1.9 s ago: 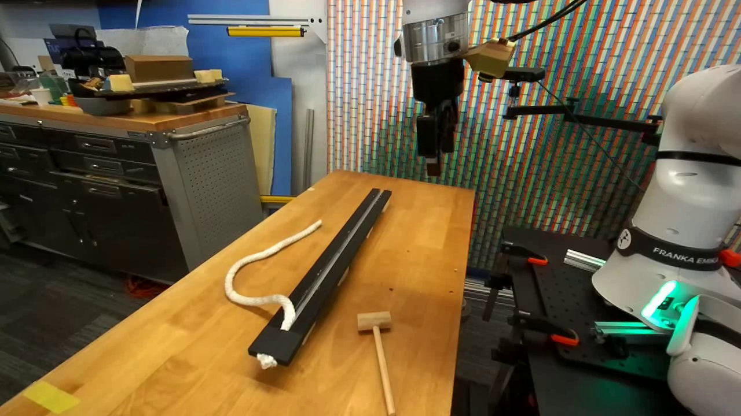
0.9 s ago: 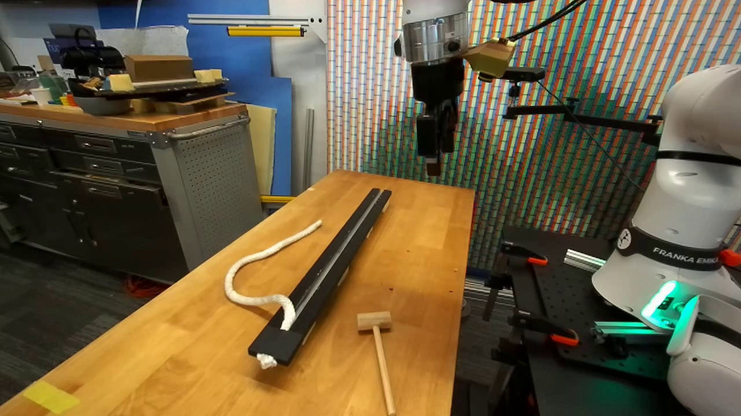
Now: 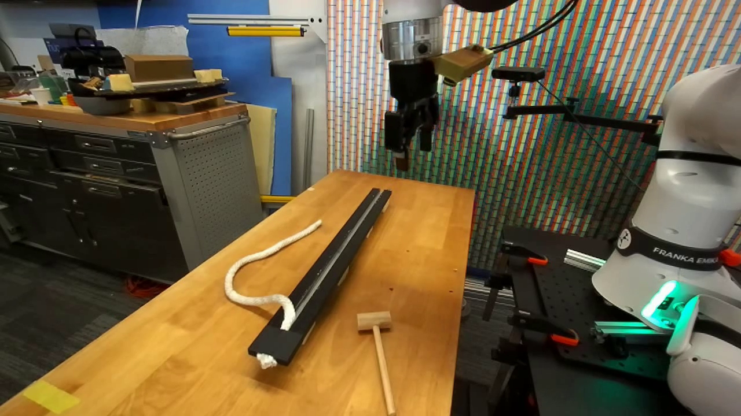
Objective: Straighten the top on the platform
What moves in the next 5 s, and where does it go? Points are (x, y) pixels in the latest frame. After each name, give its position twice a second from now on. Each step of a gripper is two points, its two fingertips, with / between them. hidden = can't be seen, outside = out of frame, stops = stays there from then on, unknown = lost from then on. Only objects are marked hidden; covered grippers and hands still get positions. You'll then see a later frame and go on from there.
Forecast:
gripper: (424, 150)/(403, 169) (393, 146)/(368, 163) (367, 133)/(343, 149) (344, 105)/(320, 120) (321, 110)/(296, 125) (313, 124)/(287, 139) (316, 148)/(288, 162) (320, 169)/(290, 182) (318, 169)/(288, 182) (323, 181)/(292, 192) (327, 203)/(296, 209)

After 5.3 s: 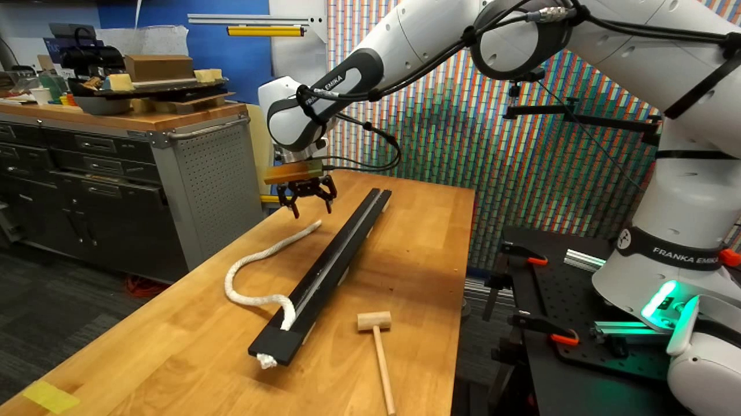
white rope: (264, 282) (264, 282) (264, 282) (264, 282) (264, 282) (264, 282) (264, 281) (272, 273) (285, 267) (298, 259) (308, 252)
gripper: (330, 211)/(300, 216) (330, 218)/(300, 222) (327, 222)/(298, 224) (326, 223)/(298, 224) (319, 228)/(303, 229) (313, 229)/(310, 229) (314, 225)/(311, 225) (316, 200)/(313, 201) (325, 179)/(322, 180) (339, 167)/(336, 168) (355, 155)/(352, 157)

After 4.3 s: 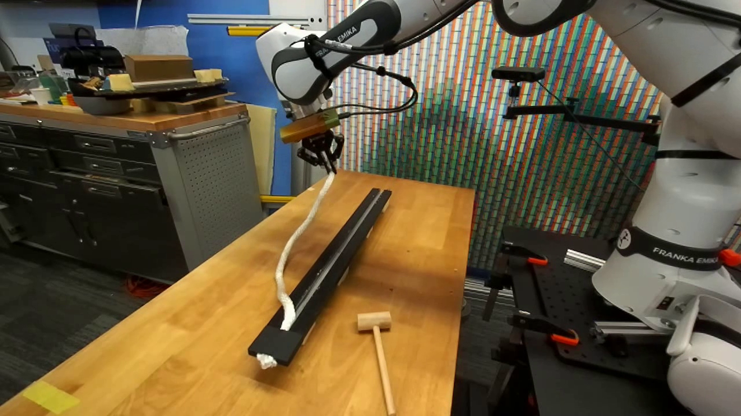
white rope: (294, 262) (305, 253) (315, 251) (322, 249) (327, 248) (327, 248) (330, 241) (336, 236) (338, 240) (337, 247) (333, 254)
gripper: (335, 172)/(332, 173) (349, 158)/(345, 159) (365, 153)/(362, 155) (378, 155)/(375, 156) (382, 160)/(378, 161) (383, 161)/(379, 163) (388, 148)/(384, 149) (394, 128)/(390, 130) (402, 130)/(398, 132) (400, 148)/(397, 149) (395, 158)/(392, 159)

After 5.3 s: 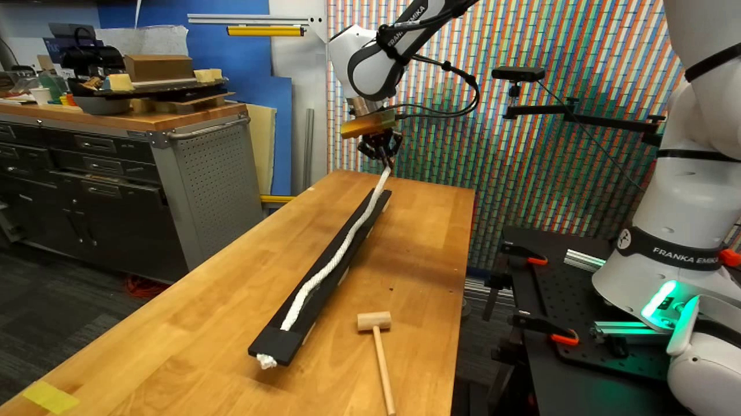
gripper: (391, 167)/(388, 168) (392, 176)/(389, 177) (389, 184)/(386, 184) (391, 192)/(388, 192) (387, 193)/(385, 193) (385, 192)/(382, 191) (381, 193)/(378, 193) (381, 193)/(376, 192) (389, 187)/(370, 184) (388, 182)/(364, 178) (376, 167)/(349, 168)

